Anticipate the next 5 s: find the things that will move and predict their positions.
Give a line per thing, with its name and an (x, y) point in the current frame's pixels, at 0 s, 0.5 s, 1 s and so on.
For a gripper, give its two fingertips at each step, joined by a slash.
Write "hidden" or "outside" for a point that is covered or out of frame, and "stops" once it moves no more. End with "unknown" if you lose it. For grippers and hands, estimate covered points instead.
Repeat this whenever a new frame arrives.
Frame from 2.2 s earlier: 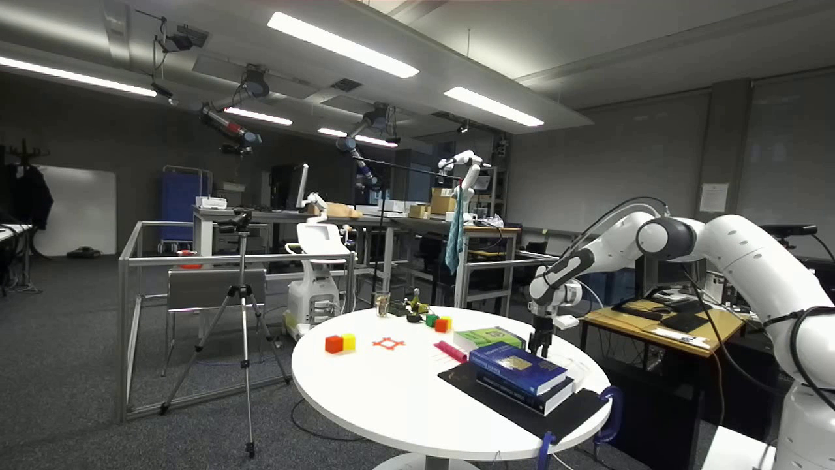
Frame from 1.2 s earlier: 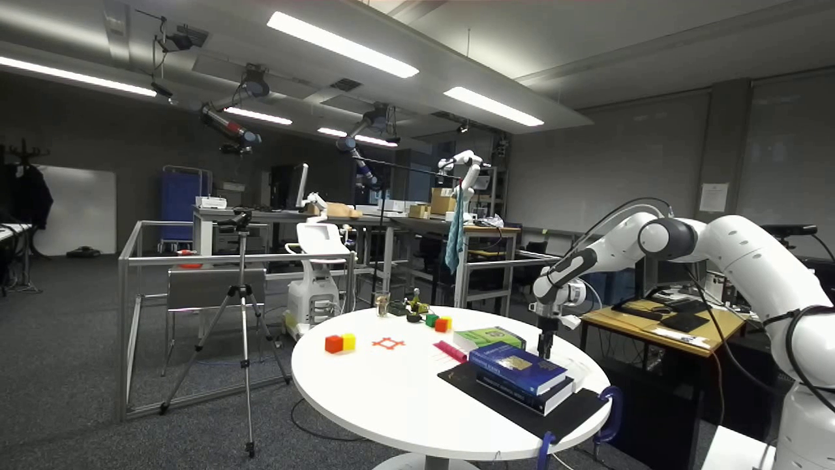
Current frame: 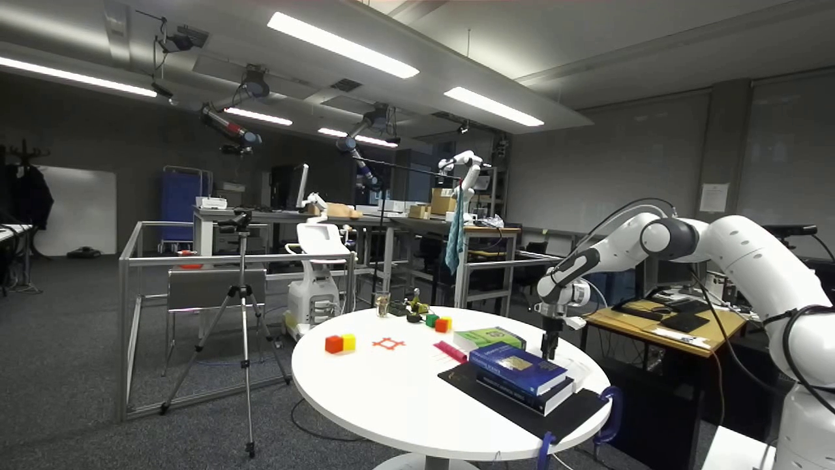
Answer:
gripper: (551, 359)/(545, 363) (560, 359)/(553, 363) (565, 360)/(558, 365) (574, 359)/(565, 363) (578, 357)/(569, 362) (576, 352)/(566, 356) (556, 351)/(547, 356) (543, 352)/(536, 358) stops

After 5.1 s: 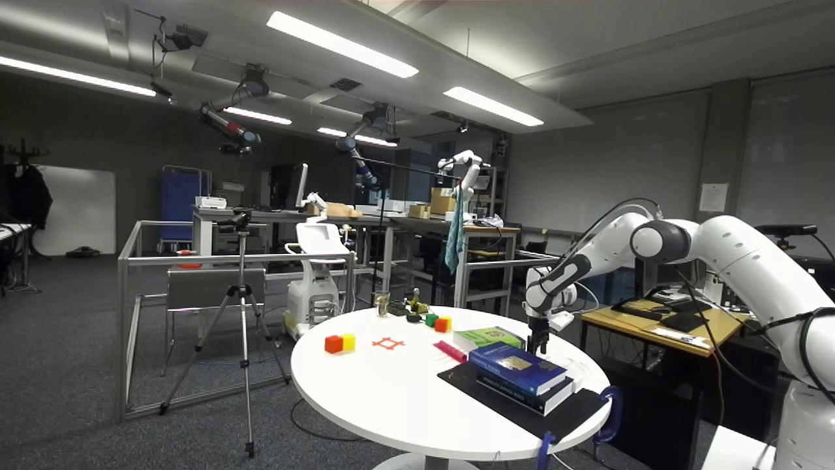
gripper: (543, 353)/(534, 362) (542, 356)/(532, 364) (538, 359)/(528, 367) (544, 360)/(533, 369) (551, 359)/(540, 369) (557, 358)/(546, 368) (565, 355)/(552, 363) (568, 351)/(555, 359) (558, 347)/(545, 354) (551, 348)/(538, 356) (550, 350)/(539, 360)

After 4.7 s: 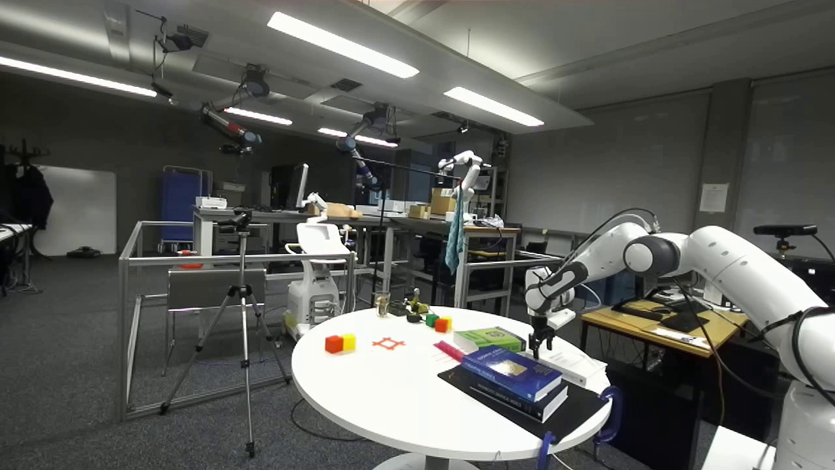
white book: (562, 362) (564, 362) (568, 362) (575, 362) (581, 363) (585, 363) (589, 363) stops
gripper: (550, 349)/(538, 358) (551, 349)/(540, 360) (554, 347)/(544, 358) (561, 346)/(550, 357) (566, 346)/(554, 356) (571, 347)/(559, 356) (575, 347)/(562, 356) (580, 348)/(566, 356) (582, 349)/(567, 356) (583, 345)/(568, 352) (596, 333)/(582, 337)

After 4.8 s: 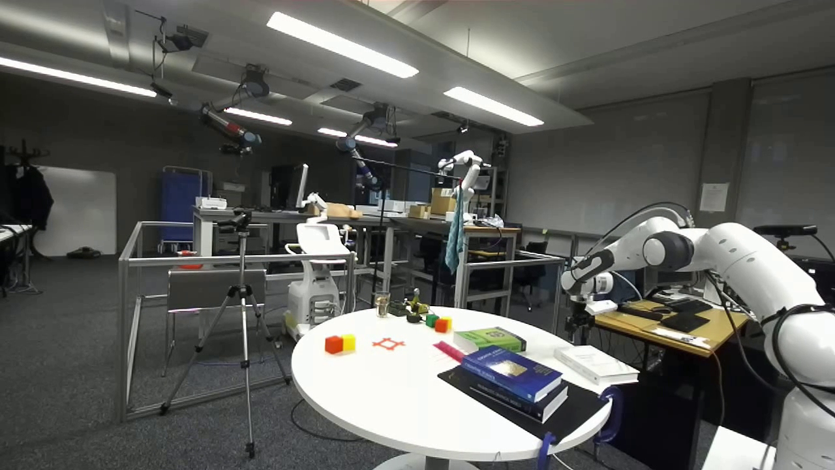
gripper: (588, 337)/(573, 341) (612, 334)/(599, 336) (639, 341)/(627, 338) (647, 343)/(636, 339) (646, 343)/(636, 339) (646, 343)/(636, 339) (646, 343)/(636, 339) (646, 343)/(636, 339) (645, 340)/(634, 337) (649, 333)/(637, 328) (654, 338)/(641, 329)

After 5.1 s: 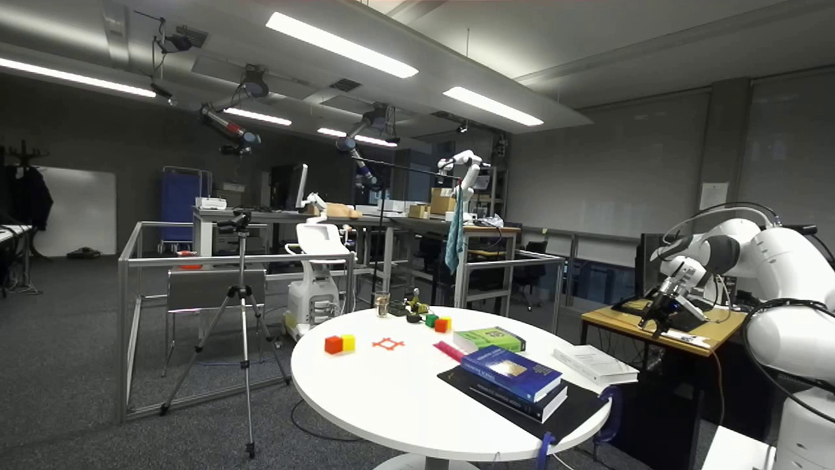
gripper: (655, 339)/(642, 330) (658, 347)/(645, 335) (653, 360)/(641, 347) (643, 364)/(631, 349) (640, 369)/(627, 352) (640, 368)/(627, 351) (636, 371)/(623, 354) (635, 376)/(623, 358) (631, 375)/(621, 356) stops

